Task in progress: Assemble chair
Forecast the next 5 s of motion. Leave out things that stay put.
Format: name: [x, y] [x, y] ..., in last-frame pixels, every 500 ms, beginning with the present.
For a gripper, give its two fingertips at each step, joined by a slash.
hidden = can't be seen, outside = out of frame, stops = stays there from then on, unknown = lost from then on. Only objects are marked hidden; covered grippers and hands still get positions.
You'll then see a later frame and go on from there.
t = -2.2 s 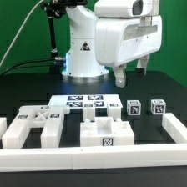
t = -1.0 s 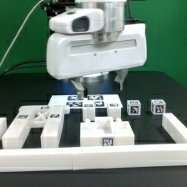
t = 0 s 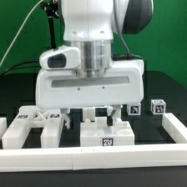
white chair seat: [107, 133] [113, 133] [116, 132] [117, 132] [148, 136] [156, 137] stops
gripper: [72, 126]/[106, 123] [73, 134]/[105, 132] [88, 133]/[90, 133] [88, 133]/[90, 133] [119, 138]/[121, 138] [127, 141]/[128, 141] [116, 141]/[139, 140] [110, 142]/[145, 140] [102, 127]/[137, 125] [104, 109]/[138, 107] [104, 108]/[135, 106]

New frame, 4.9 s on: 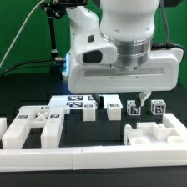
white threaded chair leg: [114, 110] [114, 110] [114, 110] [114, 110] [115, 110] [116, 109] [116, 103] [120, 95] [129, 88] [147, 79] [169, 85]
gripper: [103, 107]/[135, 106] [105, 107]/[134, 106] [104, 108]/[132, 109] [105, 110]/[132, 111] [107, 112]/[130, 112] [113, 112]/[124, 112] [112, 106]/[124, 106] [113, 95]/[126, 94] [131, 73]/[146, 71] [133, 72]/[149, 71] [171, 72]/outside

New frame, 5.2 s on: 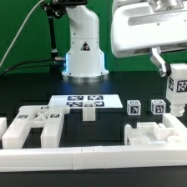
white threaded chair leg: [178, 88] [176, 107] [177, 112] [178, 116] [178, 119] stops
gripper: [171, 73]/outside [168, 90]/[183, 89] [171, 96]/[185, 95] [171, 100]/[185, 99] [172, 107]/outside [172, 107]/outside [162, 109]/outside [161, 109]/outside [165, 109]/outside [164, 116]/outside [170, 116]/outside

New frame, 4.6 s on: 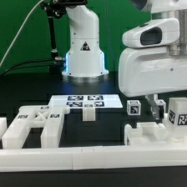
gripper: [163, 117]/outside [171, 116]/outside [170, 115]/outside [167, 115]/[180, 119] [154, 116]/outside [154, 119]/outside [166, 118]/[183, 116] [167, 117]/[184, 118] [176, 115]/[185, 120] [163, 116]/outside [160, 119]/outside

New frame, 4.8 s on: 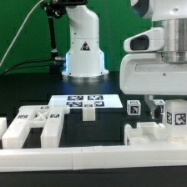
gripper: [161, 118]/outside [157, 117]/outside [168, 117]/[185, 117] [167, 119]/[183, 122] [170, 116]/[176, 120] [169, 114]/outside [165, 115]/outside [163, 119]/outside [171, 119]/outside [173, 119]/[184, 123] [177, 119]/[183, 124]

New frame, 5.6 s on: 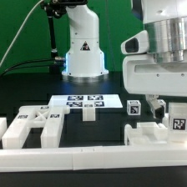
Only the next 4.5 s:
gripper: [164, 118]/outside [158, 120]/outside [170, 120]/[185, 121] [173, 120]/[180, 124] [173, 119]/[180, 125] [167, 120]/outside [161, 120]/outside [168, 121]/outside [167, 120]/[184, 122] [168, 117]/[177, 122]

